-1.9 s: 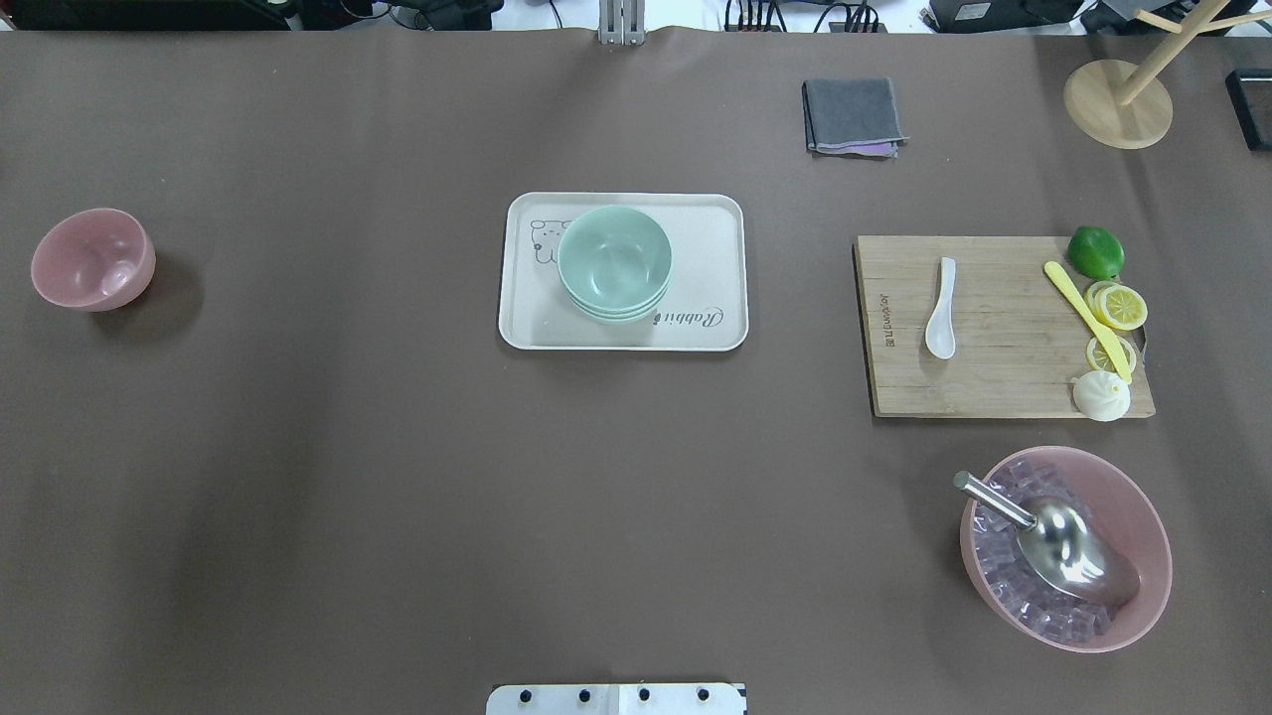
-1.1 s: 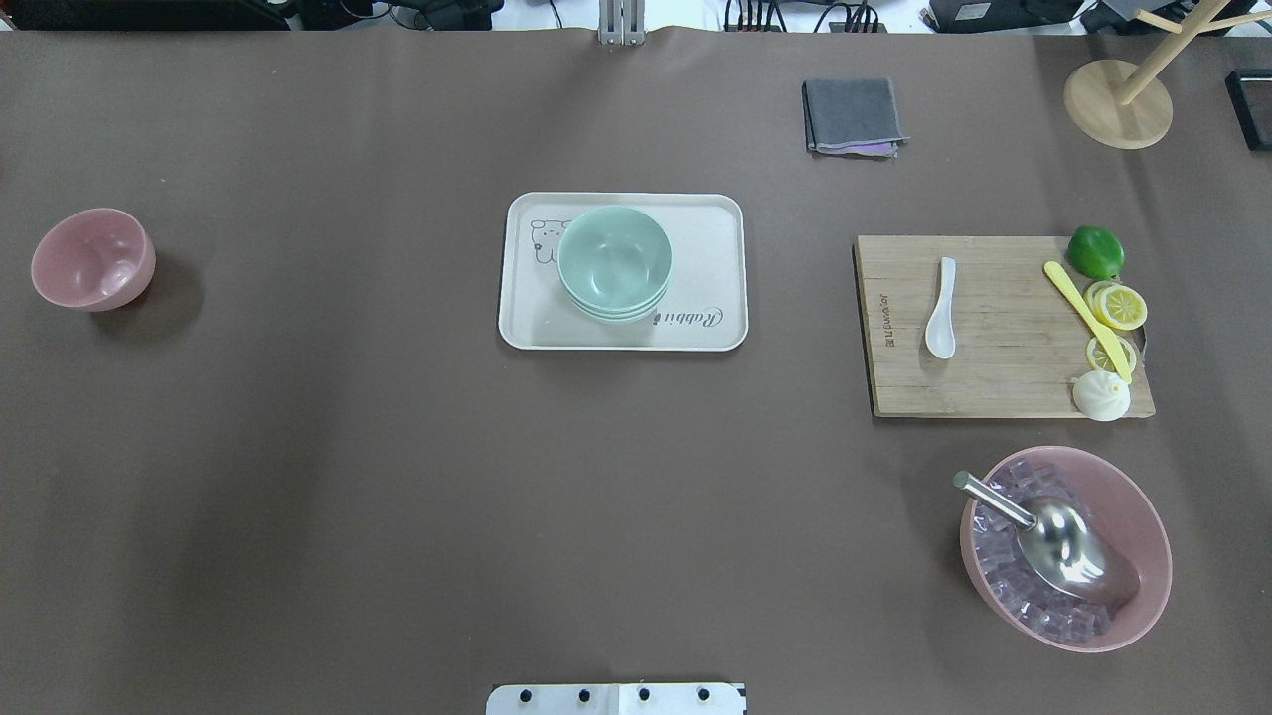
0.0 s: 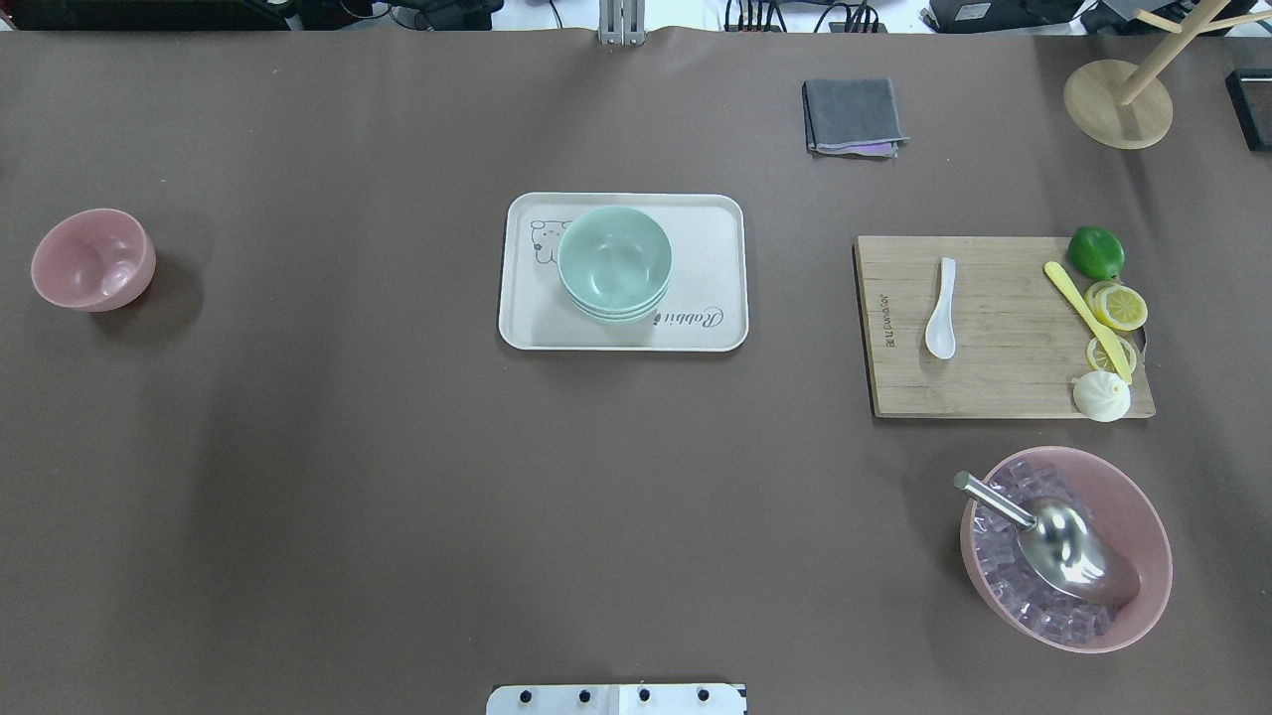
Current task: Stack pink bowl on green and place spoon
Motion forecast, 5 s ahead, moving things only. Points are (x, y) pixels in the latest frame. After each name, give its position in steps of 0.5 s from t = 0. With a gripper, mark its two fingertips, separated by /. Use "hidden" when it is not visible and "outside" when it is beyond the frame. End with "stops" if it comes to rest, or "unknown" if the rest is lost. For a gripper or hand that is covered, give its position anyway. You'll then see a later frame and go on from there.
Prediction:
small pink bowl: (93, 260) (93, 260) (93, 260) (93, 260) (93, 261) (114, 262) (215, 253) (316, 244) (485, 253) (594, 252) (613, 244)
robot's left gripper: outside outside outside outside/(27, 257) outside/(37, 265) (32, 263)/(40, 266) (84, 240)/(88, 241) (237, 243)/(241, 243) (429, 262)/(433, 261) (534, 264)/(537, 263) (556, 252)/(560, 251)
robot's right gripper: outside outside (1257, 270)/outside (1242, 275)/outside stops

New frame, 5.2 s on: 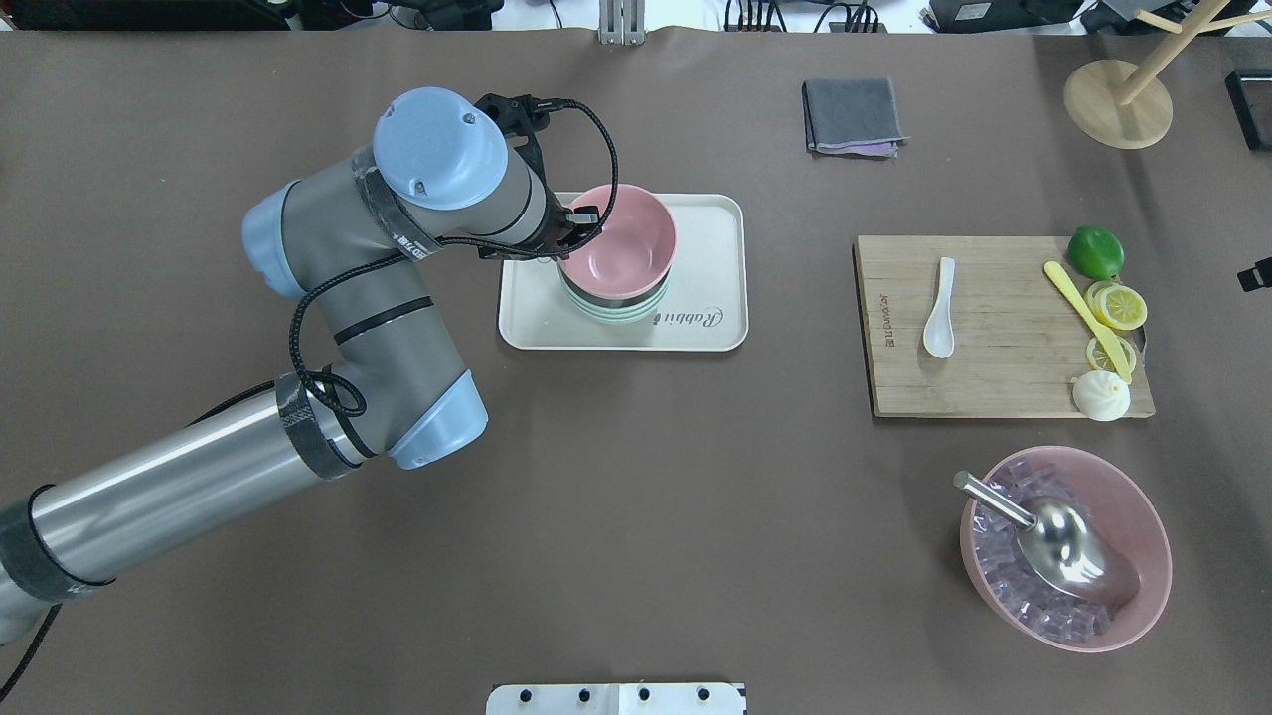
robot's left gripper: (555, 252)/(559, 252) (550, 256)/(554, 255) (553, 259)/(557, 259) (555, 263)/(559, 263) (552, 265)/(568, 262) (508, 255)/(582, 244) (302, 221)/(387, 225) (7, 166)/(91, 192) outside outside outside
robot's right gripper: (1246, 284)/outside (1247, 285)/outside (1247, 285)/outside (1247, 285)/outside (1247, 285)/outside (1244, 284)/outside (1157, 283)/(1226, 276) (1020, 281)/(1090, 286) (926, 290)/(994, 300) (920, 284)/(983, 296) (937, 286)/(950, 289)

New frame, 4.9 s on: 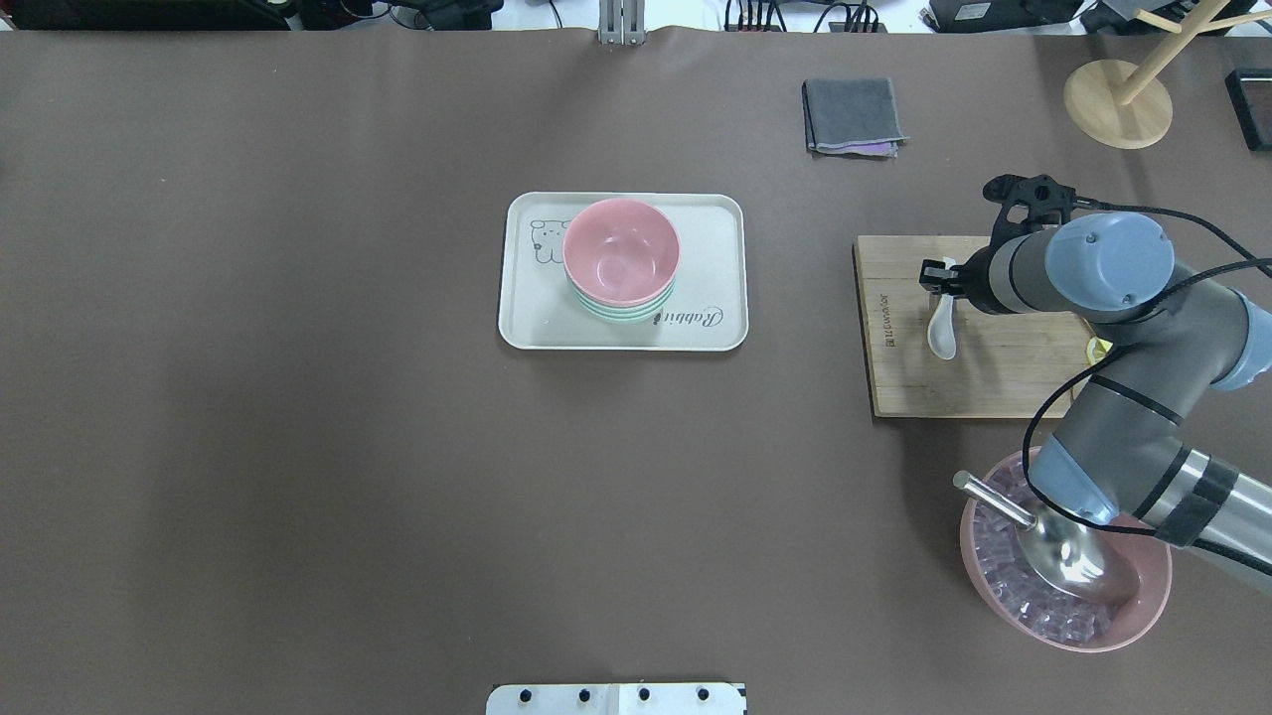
white ceramic spoon: (944, 314) (928, 305) (798, 274) (655, 237) (613, 231) (617, 240) (621, 248) (625, 248) (632, 247) stops
robot's right gripper: (935, 286)/(954, 290) (922, 277)/(934, 279) (771, 235)/(784, 240) (659, 199)/(671, 205) (629, 207)/(640, 213) (641, 218)/(653, 224) (640, 219)/(652, 225) (640, 218)/(655, 224) (615, 199)/(683, 220) (670, 178)/(746, 189) (800, 155)/(882, 156)

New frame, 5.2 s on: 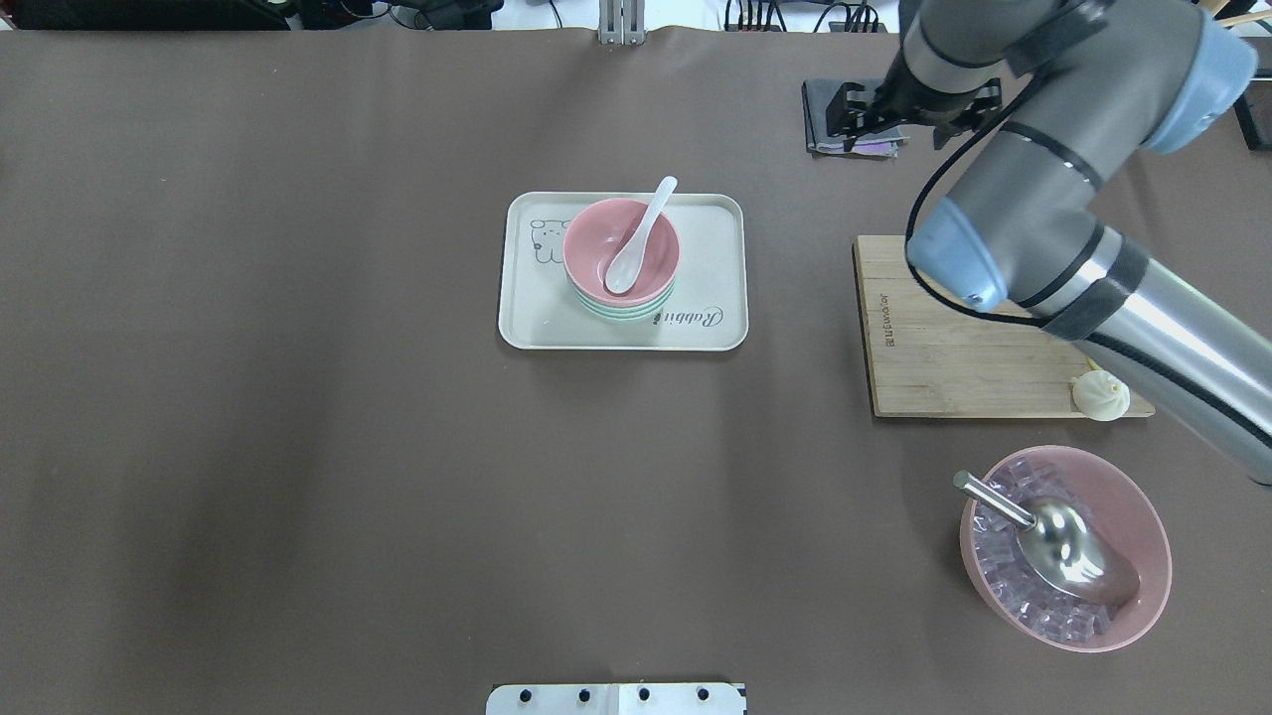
robot's right gripper: (846, 146)/(929, 144) (1092, 151)/(1177, 136) outside outside outside outside outside outside stops

